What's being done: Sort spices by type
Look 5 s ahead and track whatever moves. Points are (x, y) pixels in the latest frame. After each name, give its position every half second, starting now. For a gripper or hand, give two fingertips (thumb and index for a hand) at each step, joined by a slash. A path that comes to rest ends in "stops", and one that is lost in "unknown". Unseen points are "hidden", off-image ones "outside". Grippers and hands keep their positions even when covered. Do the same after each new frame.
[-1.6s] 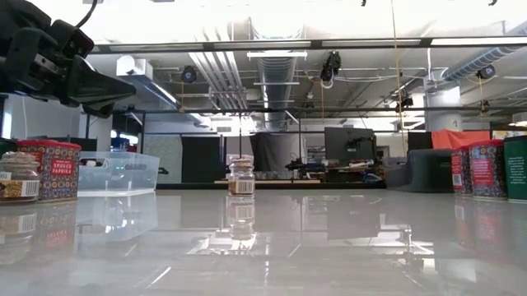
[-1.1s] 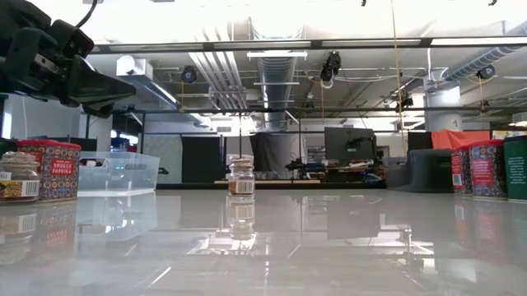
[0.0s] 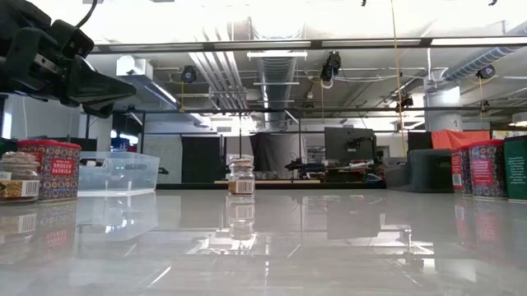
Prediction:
green spice tin: hidden hidden (391, 103) (420, 108) (448, 117) (458, 135) (458, 154) (460, 164) (458, 169) stops
robot's right gripper: outside outside (405, 96)/(417, 97) (415, 92)/(427, 91) (450, 107)/(464, 104) (457, 124)/(471, 120) (457, 137)/(471, 134) (459, 142)/(472, 138) (452, 148)/(464, 145) stops

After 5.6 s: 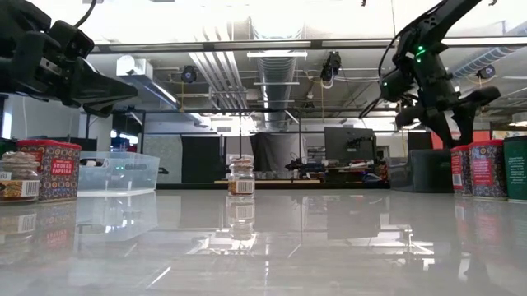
robot's right gripper: (456, 147)/(470, 144) (462, 156)/(479, 152) (458, 155)/(476, 150) (459, 153)/(473, 150) (459, 154)/(471, 150) (456, 153)/(469, 150) (452, 142)/(468, 140) (472, 142)/(479, 140) (476, 149)/(479, 148) (469, 151)/(471, 150) (475, 155)/(477, 154)

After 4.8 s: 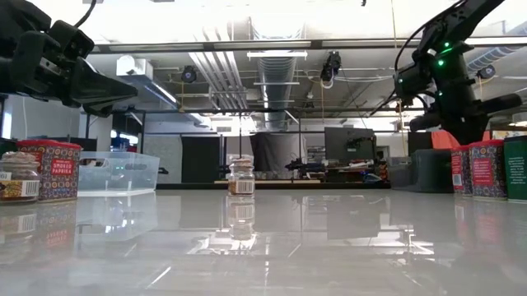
robot's right gripper: (475, 155)/(477, 154) (470, 155)/(472, 154) (469, 153)/(471, 153) (440, 115)/(442, 115) (406, 78)/(413, 79) outside outside outside outside outside outside

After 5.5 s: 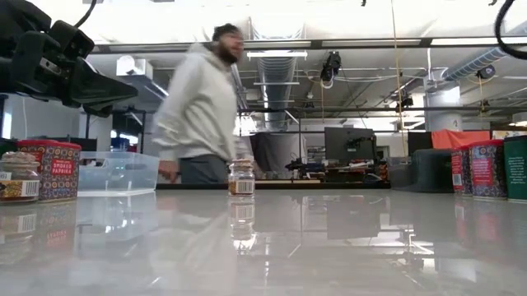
hand on the left: (174, 181)/(166, 183) (342, 175)/(338, 183) (454, 143)/(456, 150) outside outside outside outside outside outside outside outside

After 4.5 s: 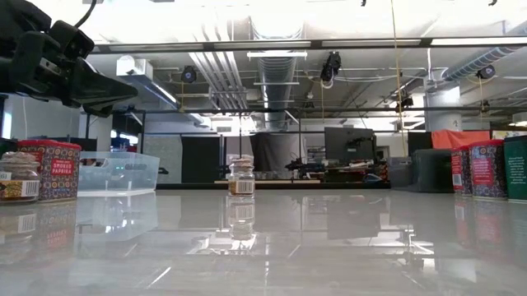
green spice tin: hidden hidden (499, 106) (444, 112) (389, 119) (399, 146) (403, 160) (404, 167) stops
robot's right gripper: outside outside (480, 87)/(447, 96) (399, 105)/(390, 101) (396, 119)/(388, 115) (408, 138)/(400, 136) (412, 148)/(404, 147) (415, 155)/(406, 155) (414, 160)/(405, 160) (413, 161)/(402, 160) (411, 152)/(401, 151)

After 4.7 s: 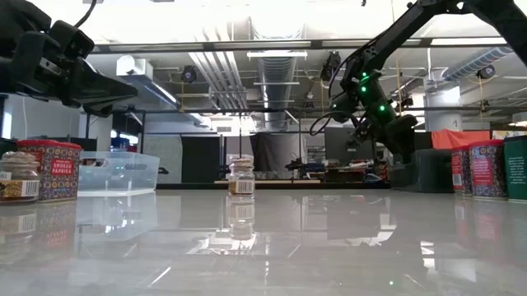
green spice tin: (524, 169) (524, 169) (524, 169) (524, 169) (524, 169) (524, 169) (524, 169) (520, 169) (515, 169) (511, 169) (448, 140)
robot's right gripper: (413, 160)/(402, 159) (407, 145)/(398, 143) (379, 113)/(379, 125) (416, 82)/(417, 102) (503, 82)/(525, 88) outside (525, 132)/outside (512, 140)/outside (505, 154)/outside (489, 168)/outside (432, 143)/(465, 148)

